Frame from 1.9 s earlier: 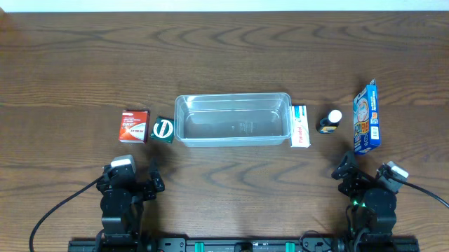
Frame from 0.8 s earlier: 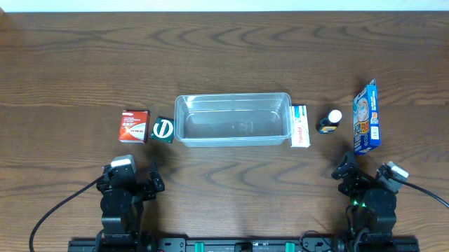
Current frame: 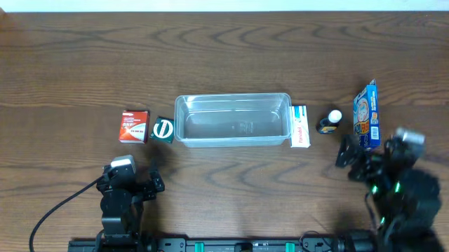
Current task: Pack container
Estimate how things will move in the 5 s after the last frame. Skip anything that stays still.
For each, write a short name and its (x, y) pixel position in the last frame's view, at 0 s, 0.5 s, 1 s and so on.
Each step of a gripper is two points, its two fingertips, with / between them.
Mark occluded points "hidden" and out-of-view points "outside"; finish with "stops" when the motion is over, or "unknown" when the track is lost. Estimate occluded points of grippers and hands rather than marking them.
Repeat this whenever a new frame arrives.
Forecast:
blue carton with white back: (366, 118) (366, 118) (366, 118) (366, 118) (364, 120) (376, 101) (348, 91) (289, 95) (239, 101) (230, 111) (230, 113)
robot's right gripper: (346, 131)/(383, 140) (364, 91)/(403, 103) (364, 107)/(392, 116) (365, 112)/(378, 117) (368, 115)/(371, 116) (387, 99)/(388, 99) (336, 77)/(336, 77) (246, 91)/(249, 88) (249, 98)/(251, 91) (250, 99)/(250, 90) (202, 91)/(206, 82)

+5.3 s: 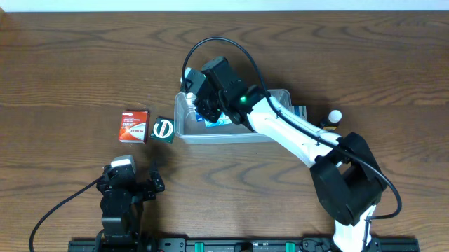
blue carton with white back: (230, 113) (238, 113) (242, 111) (242, 112) (243, 116) (243, 120) (245, 121) (246, 121) (245, 121) (246, 121) (252, 122)
clear plastic container: (233, 117) (237, 117) (240, 118) (241, 118) (241, 118) (241, 118) (241, 118) (241, 118) (241, 118) (241, 118) (245, 119)
robot's right gripper: (195, 103)/(199, 96) (207, 112)/(209, 109) (212, 112)/(214, 109) (225, 101)/(230, 97) (248, 97)/(252, 95) (231, 120)/(236, 117) (203, 111)/(208, 107) (201, 122)/(206, 119) (219, 120)/(223, 118) (202, 119)/(207, 116) (209, 124)/(212, 122)

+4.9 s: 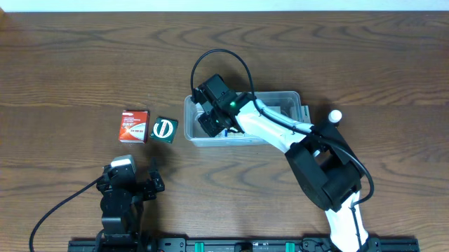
blue carton with white back: (249, 122) (265, 122) (270, 123) stops
small dark bottle with white cap: (329, 122) (334, 122) (336, 122) stops
white Panadol box: (302, 126) (312, 128) stops
clear plastic container: (243, 119) (253, 120) stops
robot's right gripper: (206, 125)/(210, 122) (222, 125)/(226, 122) (220, 124)/(230, 116) (268, 95)/(289, 90) (321, 106)/(343, 109) (340, 109)/(362, 113) (331, 119)/(352, 125) (328, 117)/(346, 122) (332, 122)/(350, 131) (334, 118)/(347, 126) (332, 119)/(349, 127)

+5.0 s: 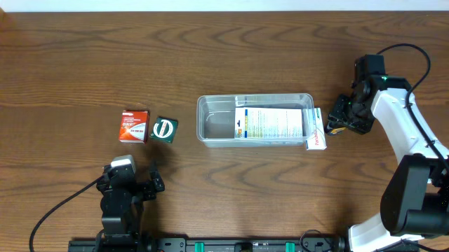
small dark bottle with white cap: (338, 123) (337, 124) (337, 125) (337, 123) (337, 111) (311, 104) (296, 107) (297, 108) (296, 104) hidden hidden
robot's right gripper: (332, 119)/(348, 127) (335, 117)/(347, 122) (339, 115)/(347, 118) (340, 113)/(348, 115) (338, 94)/(346, 95) (303, 85)/(310, 84) (290, 91)/(297, 89) (291, 94)/(300, 92) (291, 89)/(299, 87) (262, 88)/(269, 86) (216, 108)/(222, 104)

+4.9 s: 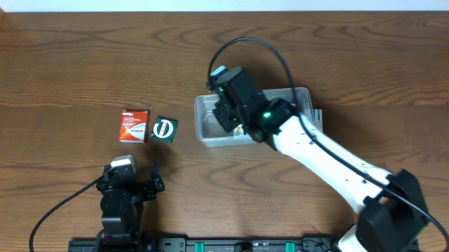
blue carton with white back: (267, 120) (267, 120) (267, 120) (265, 121) (262, 122) (261, 122) (260, 123) (254, 124) stops
small dark bottle with white cap: hidden hidden hidden hidden (207, 134) (207, 134) (205, 134) (198, 135) stops
white Panadol box: (314, 130) (314, 130) (314, 130) (314, 130) (314, 130) (314, 130) (314, 130) (314, 130) (321, 132) (323, 122) (303, 107)
clear plastic container: (254, 117) (254, 117) (254, 117) (252, 118) (249, 119) (248, 120) (247, 120) (240, 121) stops
robot's right gripper: (219, 106)/(225, 101) (213, 122)/(219, 117) (209, 125)/(216, 119) (201, 131)/(208, 125) (198, 128)/(213, 116) (296, 92)/(323, 93) (312, 117)/(333, 122) (303, 122)/(327, 126) (312, 131)/(328, 134) (320, 125)/(333, 128) (296, 103)/(309, 99)

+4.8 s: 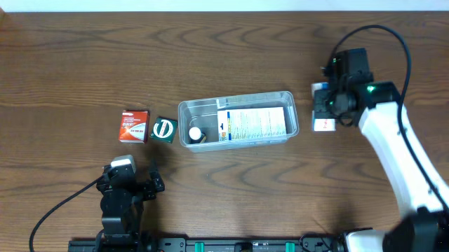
blue carton with white back: (253, 124) (253, 124) (253, 124) (253, 124) (253, 124) (257, 124) (265, 125) (270, 125) stops
small dark bottle with white cap: (196, 135) (196, 135) (196, 135) (196, 135) (196, 135) (202, 135) (210, 136) (215, 136) stops
white Panadol box: (323, 107) (274, 107) (267, 111) (262, 114) (262, 115) (267, 115) (275, 115) (280, 116) stops
clear plastic container: (239, 121) (239, 121) (239, 121) (239, 121) (239, 121) (244, 121) (252, 122) (258, 123) stops
robot's left gripper: (129, 160)/(163, 157) (129, 160)/(163, 157) (129, 160)/(163, 157) (129, 160)/(163, 157) (129, 160)/(163, 157) (129, 160)/(163, 157) (129, 160)/(163, 157) (129, 160)/(163, 157) (129, 160)/(163, 157) (131, 160)/(165, 157) (126, 147)/(163, 146)
robot's right gripper: (317, 106)/(330, 106) (263, 115)/(272, 102) (260, 123)/(261, 104) (256, 117)/(262, 95) (270, 104)/(284, 96) (288, 122)/(299, 121) (307, 126)/(313, 126) (313, 126)/(323, 128) (323, 85)/(357, 96) (384, 90)/(412, 115) (383, 90)/(411, 115)

